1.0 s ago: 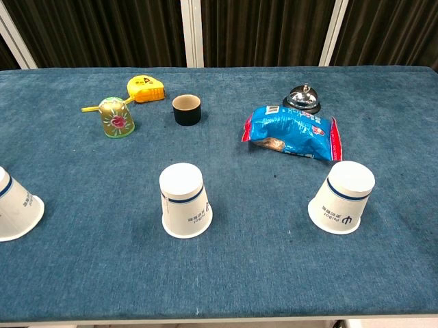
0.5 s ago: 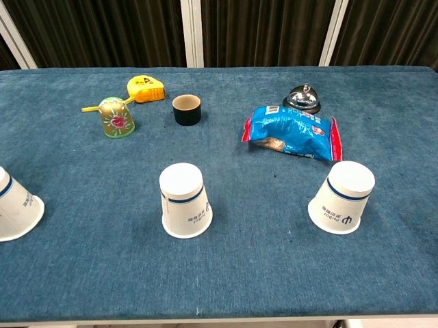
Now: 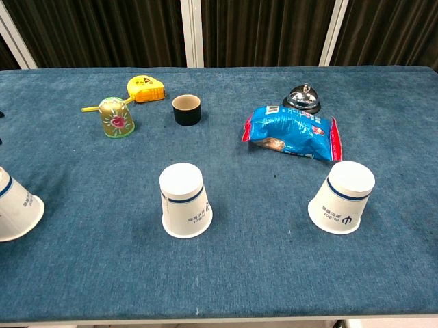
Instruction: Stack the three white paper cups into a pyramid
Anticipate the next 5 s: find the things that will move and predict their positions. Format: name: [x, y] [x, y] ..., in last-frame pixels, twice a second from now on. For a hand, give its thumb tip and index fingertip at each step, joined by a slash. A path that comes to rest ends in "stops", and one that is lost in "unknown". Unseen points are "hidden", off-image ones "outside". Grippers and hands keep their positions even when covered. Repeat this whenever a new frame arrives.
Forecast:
white paper cup with blue stripe: [6, 204] [6, 204] [10, 202] [70, 181] [128, 193] [132, 198] stops
white paper cup with blue stripe: [342, 198] [342, 198] [342, 198] [342, 198] [342, 198] [342, 198] [342, 198] [342, 198] [338, 197] [287, 132] [172, 129]
left robot hand: [0, 191]/[2, 143] [0, 205]/[6, 163] [0, 204]/[8, 170] [41, 183]/[71, 145] [105, 194]/[133, 161] [112, 198]/[138, 165] [77, 186]/[118, 129] [0, 167]/[19, 91] [0, 171]/[3, 94] outside outside
right robot hand: outside outside outside outside outside outside outside [390, 206]/[331, 143] [361, 199]/[324, 171] [312, 133]/[272, 94] [192, 126]/[148, 90]

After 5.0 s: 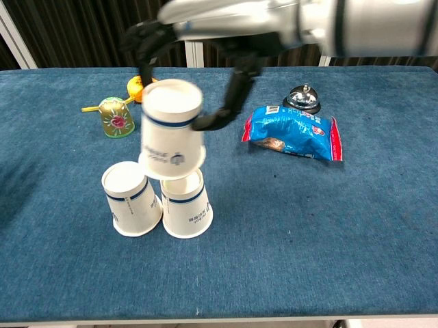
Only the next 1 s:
white paper cup with blue stripe: [172, 129] [146, 149] [137, 153]
right robot hand: [192, 126]/[148, 90] [160, 145]/[118, 115] [165, 129]/[100, 76]

